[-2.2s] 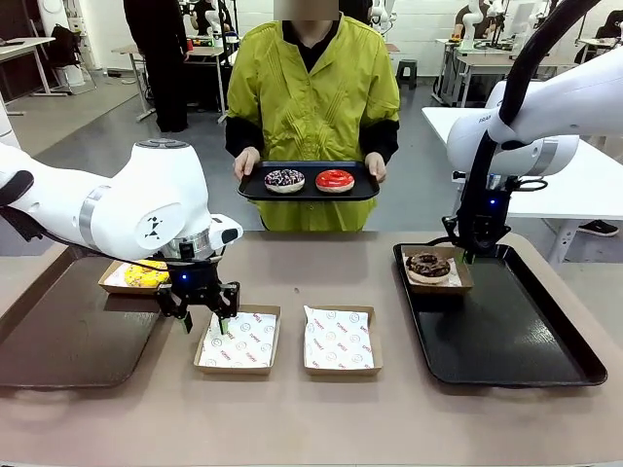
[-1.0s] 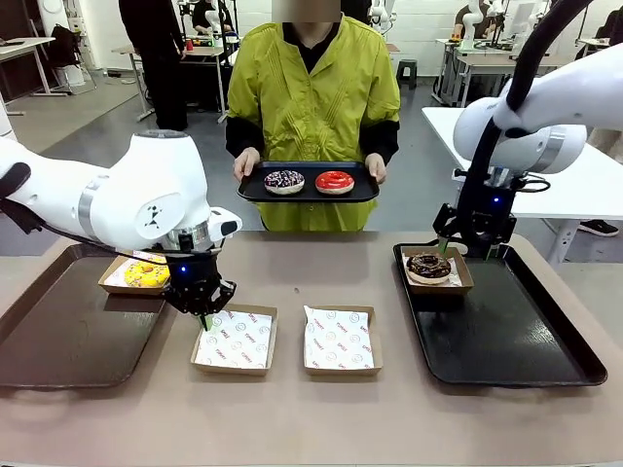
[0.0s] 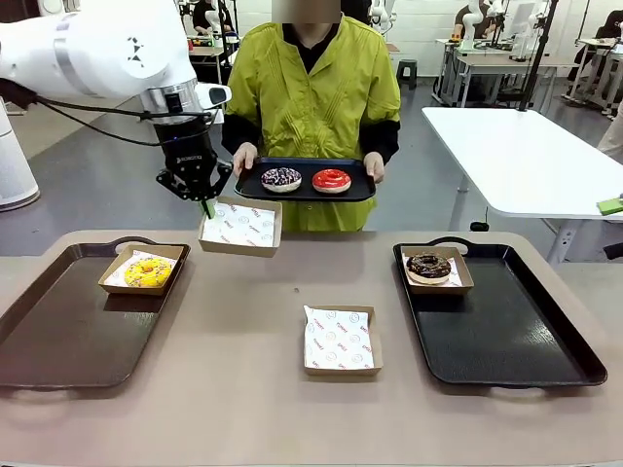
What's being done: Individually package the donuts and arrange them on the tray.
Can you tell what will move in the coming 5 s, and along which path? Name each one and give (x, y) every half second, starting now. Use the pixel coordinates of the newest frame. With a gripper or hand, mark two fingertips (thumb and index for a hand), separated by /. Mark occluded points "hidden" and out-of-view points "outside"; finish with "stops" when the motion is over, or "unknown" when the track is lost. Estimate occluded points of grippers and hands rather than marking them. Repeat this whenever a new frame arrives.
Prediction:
paper-lined cardboard box: (240, 227) (247, 227) (252, 227) (252, 226) (252, 226) (252, 227) (252, 228) (208, 222) (145, 225) (115, 242) (108, 250)
dark donut with white drizzle and sprinkles: (281, 180) (281, 177) (281, 176) (276, 162) (262, 205) (258, 224) (260, 226) (218, 219) (158, 222) (129, 238) (124, 246)
red glazed donut: (331, 181) (330, 178) (331, 177) (331, 177) (335, 179) (334, 178) (326, 180) (316, 181) (311, 181) (317, 180) (329, 182)
small black tray: (305, 180) (305, 178) (305, 177) (305, 177) (309, 178) (308, 179) (300, 181) (290, 182) (284, 182) (289, 182) (302, 181)
hand on the left: (247, 168)/(239, 177) (276, 170)/(269, 178) (300, 172)/(292, 179) (293, 158)/(288, 163) (286, 202)/(274, 213) (280, 188)/(273, 198) (255, 169)/(250, 177) (230, 173)/(223, 180) (220, 175)/(214, 182) (226, 174)/(219, 181) (238, 173)/(232, 180)
hand on the right: (370, 175)/(377, 182) (370, 173)/(376, 181) (370, 172)/(376, 180) (370, 173)/(376, 181) (373, 172)/(379, 180) (371, 173)/(378, 181) (364, 176)/(371, 183) (354, 176)/(361, 184) (349, 175)/(356, 184) (355, 176)/(361, 184) (368, 177)/(374, 185)
robot's left gripper: (211, 214)/(211, 214) (221, 209)/(220, 209) (224, 212)/(224, 212) (224, 211)/(224, 211) (224, 211)/(224, 211) (224, 211)/(224, 211) (224, 211)/(224, 211) (193, 205)/(193, 205) (112, 203)/(111, 203) (77, 231)/(77, 231) (75, 235)/(75, 235)
robot's right gripper: (607, 252)/(600, 210) (607, 271)/(612, 227) (600, 272)/(604, 229) (604, 273)/(608, 229) (604, 273)/(607, 229) (604, 273)/(607, 229) (604, 273)/(607, 229) (557, 254)/(545, 212) (474, 232)/(438, 201) (435, 264)/(393, 242) (435, 262)/(394, 240)

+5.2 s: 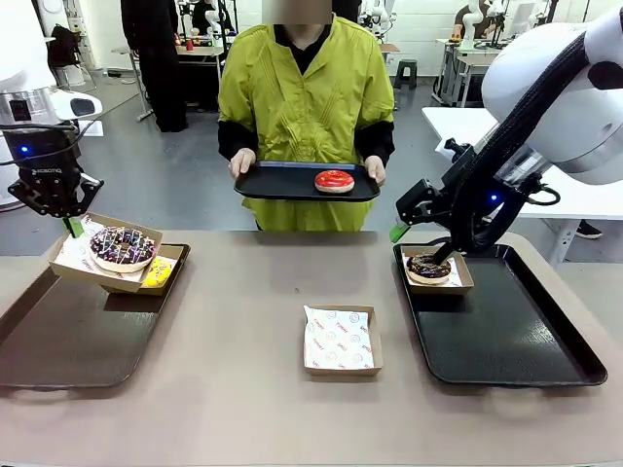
paper-lined cardboard box: (105, 253) (97, 259) (53, 276) (49, 295) (51, 307) (53, 316) (53, 321) (55, 330) stops
paper-lined cardboard box: (342, 341) (342, 341) (342, 341) (342, 341) (342, 341) (342, 341) (342, 341) (341, 341) (338, 341) (330, 325) (323, 274)
dark donut with white drizzle and sprinkles: (122, 249) (113, 255) (67, 273) (64, 292) (67, 304) (70, 312) (69, 316) (66, 325) stops
robot's left gripper: (75, 235)/(75, 235) (64, 242)/(63, 242) (23, 258)/(23, 258) (22, 279)/(21, 279) (25, 288)/(25, 288) (28, 299)/(28, 299) (35, 300)/(19, 300) (39, 301)/(16, 301) (48, 297)/(3, 297) (51, 293)/(2, 296) (5, 228)/outside
robot's right gripper: (435, 262)/(393, 240) (432, 273)/(386, 255) (401, 315)/(349, 304) (394, 330)/(345, 323) (398, 343)/(350, 336) (398, 345)/(350, 337) (382, 348)/(362, 345) (373, 348)/(369, 348) (372, 348)/(371, 348) (368, 341)/(367, 340) (359, 246)/(358, 246)

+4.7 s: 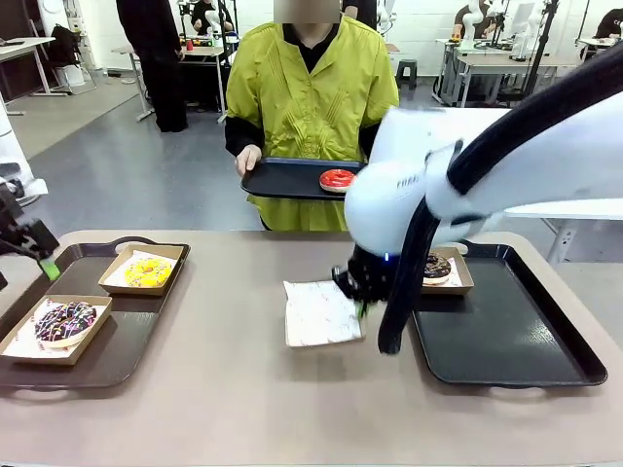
paper-lined cardboard box: (324, 314) (322, 247) (324, 201) (327, 192) (326, 193) (326, 193) (326, 193) (326, 195) (326, 196) (369, 198) (462, 240)
red glazed donut: (339, 181) (338, 180) (338, 180) hidden hidden (316, 135) (317, 178) (321, 189) (322, 194) (364, 197) (454, 241)
small black tray: (312, 179) (312, 178) (311, 178) (308, 180) (306, 181) (307, 182) (311, 183) (308, 183) (299, 182) (286, 181) (279, 181)
hand on the left: (249, 169)/(242, 177) (250, 168)/(242, 176) (256, 160)/(247, 171) (297, 158)/(296, 165) (329, 163)/(337, 167) (328, 136)/(334, 128) (339, 169)/(331, 178) (303, 146)/(294, 154) (255, 158)/(247, 165) (224, 174)/(218, 180) (216, 174)/(210, 180)
hand on the right: (376, 174)/(382, 182) (375, 174)/(381, 181) (374, 174)/(380, 181) (373, 175)/(378, 182) (371, 176)/(376, 183) (372, 176)/(377, 183) (374, 176)/(379, 183) (372, 175)/(377, 182) (364, 175)/(369, 182) (351, 174)/(357, 182) (344, 173)/(351, 181)
robot's left gripper: (50, 274)/(4, 287) outside outside outside stops
robot's right gripper: (360, 309)/(360, 309) (358, 222)/(357, 222) (356, 195)/(356, 195) (359, 193)/(358, 193) (358, 193)/(357, 193) (358, 193)/(357, 193) (358, 193)/(357, 193) (358, 193)/(357, 193) (358, 193)/(357, 193) (390, 189)/(389, 189) (508, 231)/(507, 231)

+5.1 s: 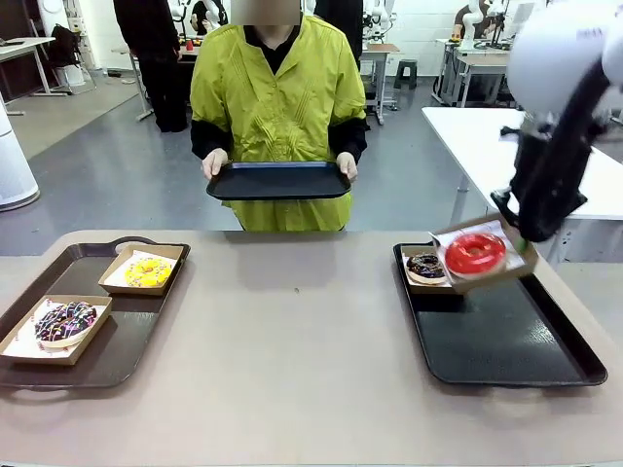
paper-lined cardboard box: (484, 253) (504, 288) (504, 287) (502, 295) (496, 310) (492, 318) (493, 322) stops
red glazed donut: (475, 255) (494, 293) (494, 292) (492, 300) (488, 314) (484, 323) stops
small black tray: (278, 181) (296, 182) (341, 168) (381, 155) (418, 149) (462, 146) (487, 147) (511, 153) (530, 166) (533, 172) (533, 174)
hand on the left: (215, 174)/(209, 180) (231, 178)/(227, 187) (283, 169)/(284, 180) (339, 159)/(342, 170) (404, 158)/(409, 167) (461, 160)/(468, 167) (493, 159)/(500, 167) (521, 164)/(526, 171) (542, 180)/(549, 190) (545, 187)/(552, 198) (545, 189)/(551, 198)
hand on the right: (344, 173)/(350, 181) (356, 166)/(365, 177) (389, 147)/(387, 154) (409, 127)/(403, 136) (423, 119)/(417, 128) (446, 114)/(439, 126) (467, 115)/(464, 126) (484, 125)/(484, 133) (498, 138)/(501, 145) (503, 142)/(505, 150) (504, 145)/(507, 152)
robot's right gripper: (521, 245)/(520, 245) (540, 286)/(539, 286) (540, 285)/(539, 285) (538, 291)/(537, 291) (531, 308)/(530, 308) (546, 312)/(506, 311) (550, 312)/(502, 311) (551, 310)/(503, 309) (585, 275)/(556, 256) outside outside

